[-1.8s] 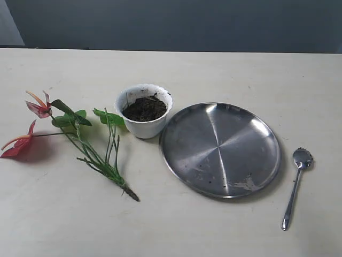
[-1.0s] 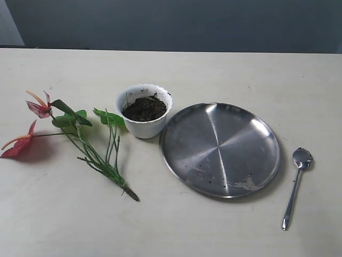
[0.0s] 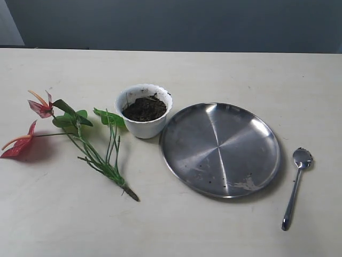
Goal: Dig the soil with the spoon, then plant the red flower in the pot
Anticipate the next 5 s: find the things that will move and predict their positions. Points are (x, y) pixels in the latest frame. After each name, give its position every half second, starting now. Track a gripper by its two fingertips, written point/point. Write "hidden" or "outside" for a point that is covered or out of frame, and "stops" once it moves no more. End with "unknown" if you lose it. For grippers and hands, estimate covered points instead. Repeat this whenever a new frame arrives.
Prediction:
long metal spoon: (297, 184) (297, 184) (297, 184) (298, 183) (303, 180) (290, 124) (216, 84) (158, 75) (158, 77) (158, 79) (152, 81)
robot's right gripper: outside (313, 177)/(315, 178) (296, 189)/(318, 191) (290, 186)/(311, 189) (297, 190)/(299, 191) (302, 128)/(304, 128) (189, 97)/(190, 95) (174, 102)/(174, 100) (193, 102)/(193, 100) (199, 99)/(199, 97) (177, 102)/(176, 100)

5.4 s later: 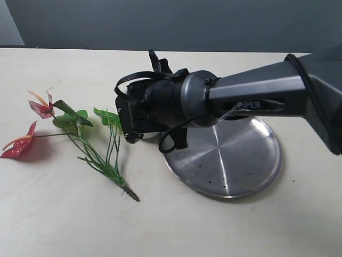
long metal spoon: (150, 84) (157, 79) (155, 80) (185, 102) (236, 138) (227, 143) (218, 148) stops
red flower with green stems and leaves: (73, 138) (73, 138) (73, 138) (73, 138) (73, 138) (73, 138) (73, 138) (73, 138) (73, 138) (77, 137) (55, 108)
robot's right gripper: (180, 106)/(180, 104) (197, 95)/(197, 93) (180, 110)/(179, 108) (233, 91)/(234, 89) (234, 139)/(236, 138) (226, 149)/(229, 147) (215, 153)/(230, 144) (106, 147)/(123, 134) (75, 148)/(91, 135) (86, 161)/(99, 151) (70, 142)/(71, 141)

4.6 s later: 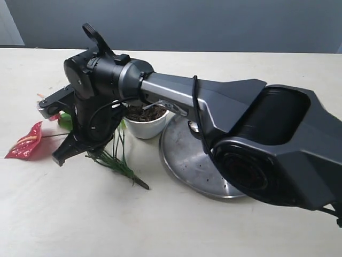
red flower with green stems and leaves: (79, 136) (49, 101) (49, 32) (91, 36) (133, 39) (147, 43) (143, 45) (136, 45) (126, 45) (117, 45) (115, 46)
robot's right gripper: (90, 157)/(95, 154) (57, 126)/(58, 125) (43, 49)/(44, 48) (145, 14)/(147, 14) (152, 55)/(153, 55) (149, 79)/(150, 78) (148, 81)/(150, 80) (147, 91)/(154, 88) (158, 107)/(165, 104) (199, 99)/(207, 95) (234, 169)/(243, 165)

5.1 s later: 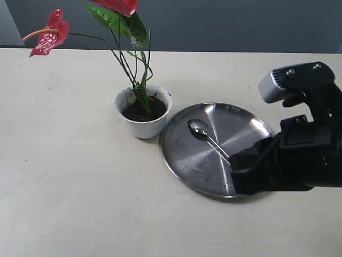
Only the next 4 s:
robot's right gripper: (232, 165)/(241, 161) (218, 85)/(228, 84) (271, 44)/(281, 43) outside outside stops

